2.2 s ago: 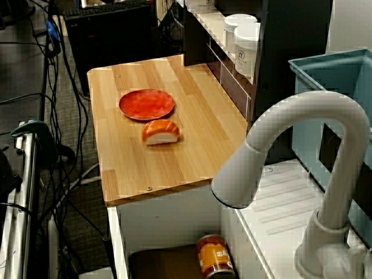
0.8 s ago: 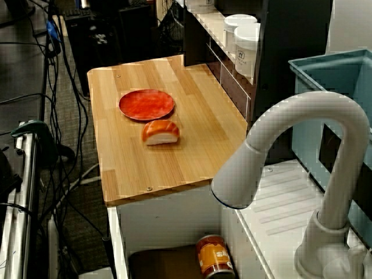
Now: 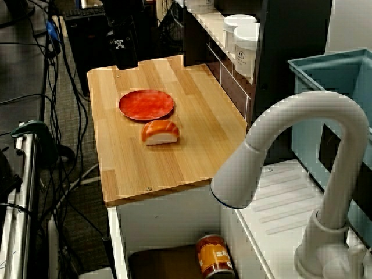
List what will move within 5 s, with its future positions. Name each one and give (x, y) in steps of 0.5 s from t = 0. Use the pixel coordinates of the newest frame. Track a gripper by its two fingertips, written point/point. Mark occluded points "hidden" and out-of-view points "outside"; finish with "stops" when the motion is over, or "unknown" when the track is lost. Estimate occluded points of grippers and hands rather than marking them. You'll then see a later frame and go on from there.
toy salmon sushi: (161, 133) (161, 133) (161, 133) (161, 133) (161, 133) (161, 130) (151, 112) (137, 87) (135, 85) (139, 100) (140, 103)
black robot gripper: (127, 68)/(127, 53) (148, 92)/(145, 75) (150, 116)/(147, 96) (139, 125)/(138, 106) (153, 137)/(152, 119) (159, 138)/(158, 126) (150, 119)/(149, 108) (138, 92)/(136, 83) (137, 91)/(135, 82) (143, 103)/(139, 94) (143, 108)/(140, 97)

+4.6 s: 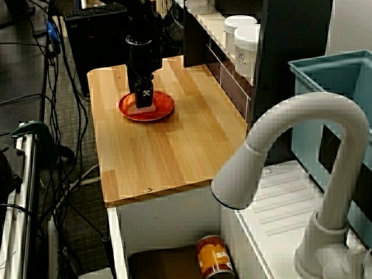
toy salmon sushi: (140, 103) (140, 103) (141, 103) (141, 104) (140, 94) (146, 93) (159, 117) (156, 132) (146, 142) stops
black robot gripper: (144, 106)/(141, 98) (143, 108)/(139, 97) (142, 110)/(138, 97) (140, 113)/(138, 101) (138, 103)/(137, 92) (142, 105)/(141, 93) (153, 131)/(152, 117) (150, 144)/(150, 131) (134, 147)/(136, 130) (133, 137)/(134, 119) (134, 141)/(134, 121)

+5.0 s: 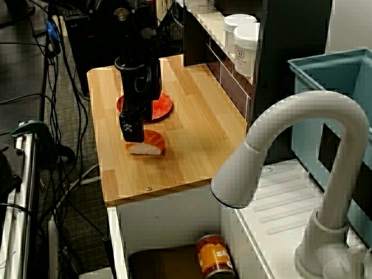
toy salmon sushi: (146, 142) (146, 143) (147, 135) (150, 115) (152, 95) (148, 83) (142, 85) (139, 100) (139, 103) (138, 102) (137, 100)
black robot gripper: (134, 141)/(134, 121) (132, 149)/(133, 131) (133, 146)/(134, 129) (137, 126)/(137, 112) (141, 106)/(140, 94) (138, 93)/(137, 83) (135, 94)/(133, 84) (131, 105)/(129, 94) (131, 103)/(128, 90) stops

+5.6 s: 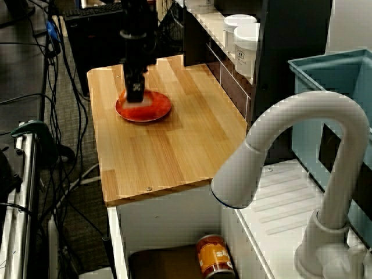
toy salmon sushi: (136, 98) (148, 82) (156, 72) (161, 62) (161, 61) (156, 64) (152, 63) (146, 55) (138, 44) (133, 37) (131, 48)
black robot gripper: (135, 102)/(133, 92) (145, 88)/(142, 78) (151, 80)/(148, 69) (154, 70)/(151, 59) (153, 67)/(151, 56) (148, 70)/(147, 59) (145, 70)/(145, 58) (141, 65)/(140, 54) (135, 56)/(133, 45) (131, 49)/(129, 39) (129, 56)/(127, 47)

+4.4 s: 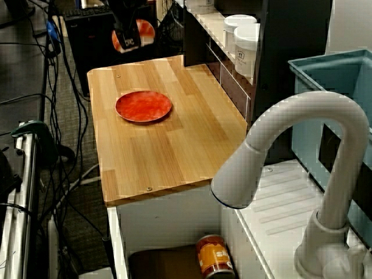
toy salmon sushi: (133, 35) (131, 46) (130, 62) (131, 85) (139, 99) (145, 97) (145, 97) (145, 97) (145, 97) (151, 109) (156, 121)
red plate: (144, 106) (144, 106) (144, 106) (142, 106) (142, 106) (142, 107) (142, 107) (142, 107) (142, 107) (146, 112) (151, 118)
black robot gripper: (132, 47)/(129, 37) (130, 55)/(128, 45) (129, 70)/(127, 60) (127, 85)/(125, 74) (124, 90)/(122, 77) (124, 84)/(121, 70) (126, 82)/(123, 69) (139, 85)/(133, 72) (140, 90)/(135, 77) (149, 98)/(145, 85) (156, 109)/(152, 96)

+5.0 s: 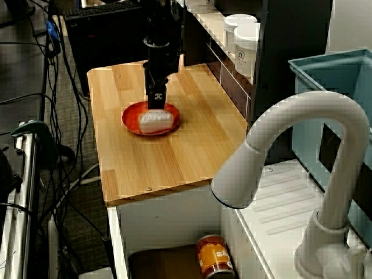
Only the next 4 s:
toy salmon sushi: (156, 121) (157, 128) (158, 129) (158, 129) (158, 130) (156, 138) (155, 142) stops
red plate: (151, 118) (155, 125) (155, 127) (155, 127) (155, 127) (155, 134) (155, 138) stops
black robot gripper: (156, 109)/(152, 96) (154, 116)/(152, 102) (153, 108)/(151, 95) (153, 112)/(151, 99) (154, 121)/(152, 107) (152, 126)/(151, 111) (151, 110)/(149, 94) (151, 109)/(149, 93) (151, 128)/(150, 110)

